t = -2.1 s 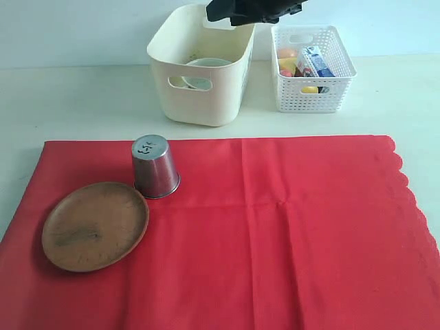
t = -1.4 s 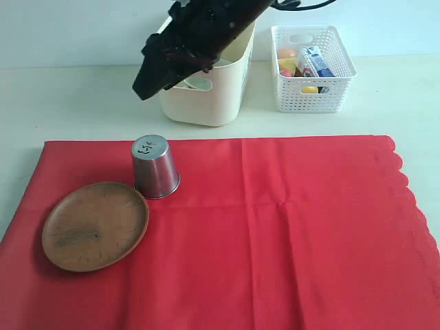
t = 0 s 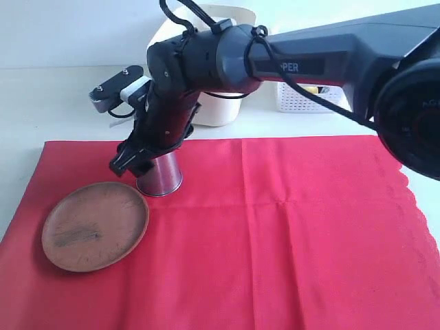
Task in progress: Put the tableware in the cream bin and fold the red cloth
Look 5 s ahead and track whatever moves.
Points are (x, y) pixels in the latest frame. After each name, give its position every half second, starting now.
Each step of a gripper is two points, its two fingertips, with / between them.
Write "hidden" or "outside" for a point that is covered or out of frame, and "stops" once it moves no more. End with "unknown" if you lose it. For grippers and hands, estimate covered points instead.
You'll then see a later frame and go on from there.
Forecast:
metal cup: (157, 166) (144, 98) (173, 23) (198, 20) (199, 33) (202, 43) (208, 64) (206, 73) hidden hidden hidden
robot's right gripper: (134, 172)/(163, 148) (111, 105)/(146, 81) outside (180, 7)/(218, 1) (181, 25)/(217, 18) (181, 25)/(217, 18) (186, 14)/(230, 7) (178, 49)/(208, 46) (113, 164)/(135, 156) (110, 212)/(145, 197) (116, 211)/(143, 199)

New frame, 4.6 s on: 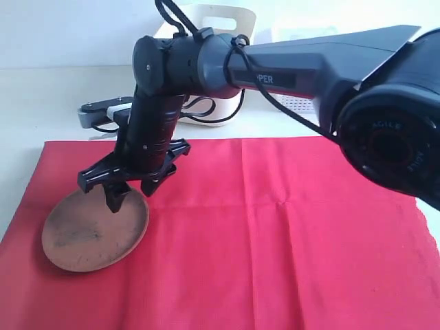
brown wooden plate: (96, 226) (90, 230) (91, 217) (104, 150) (146, 52) (190, 14) (208, 40) (213, 62) (212, 65) stops
robot's right gripper: (110, 209)/(144, 194) (121, 209)/(138, 202) (120, 194)/(126, 191) (130, 123)/(135, 123) (186, 40)/(190, 43) (232, 1)/(235, 5) (228, 7)/(248, 27) outside/(260, 7) (319, 1)/(319, 1) (310, 150)/(311, 150) (244, 220)/(244, 220)

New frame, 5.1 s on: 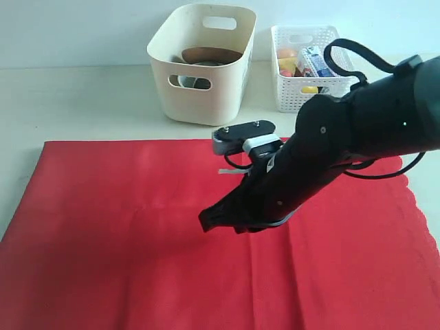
red scalloped cloth: (220, 237) (220, 237) (212, 237) (187, 236) (180, 228) (227, 230) (266, 235) (275, 237) (276, 237) stops
robot's left gripper: outside (9, 232)/(57, 219) (36, 226)/(38, 226) outside (15, 137)/(17, 137) (247, 122)/(248, 122) (374, 155)/(406, 168) (267, 191)/(267, 192) (293, 293)/(294, 294) (296, 247)/(297, 248) (251, 286)/(251, 286)
robot's right gripper: (236, 227)/(236, 226) (231, 229)/(231, 229) (231, 228)/(232, 228) (276, 176)/(277, 175) (343, 115)/(344, 115) (400, 7)/(401, 7) outside outside outside outside (439, 19)/(439, 19)

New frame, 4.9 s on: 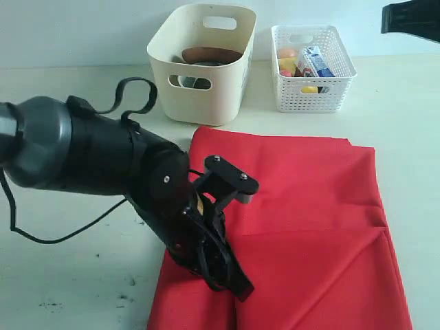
red scalloped cloth: (279, 237) (279, 237) (279, 237) (280, 237) (323, 237) (371, 232) (380, 220) (385, 178) (390, 153) (393, 134) (397, 115)
robot's left gripper: (234, 276)/(234, 277) outside (233, 241)/(234, 241) (52, 132)/(53, 133) (24, 142)/(25, 142) (24, 142)/(25, 142) (24, 142)/(25, 142) (23, 145)/(24, 145) (20, 142)/(21, 142) (19, 147)/(20, 148) outside
robot's right gripper: outside (431, 23)/(431, 23) (355, 74)/(355, 74) (272, 200)/(272, 200) (328, 208)/(328, 208) (439, 201)/(439, 201) outside (417, 97)/(417, 97) (436, 163)/(436, 163) (428, 99)/(428, 99) outside

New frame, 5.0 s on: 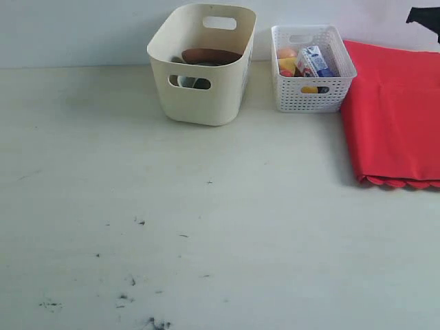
robot's right gripper: outside (403, 49)/(403, 49) (403, 48)/(403, 48) (403, 48)/(403, 48) (403, 48)/(403, 48) (403, 48)/(403, 48) (403, 48)/(403, 48) (403, 48)/(403, 48) (408, 41)/(408, 41) outside outside

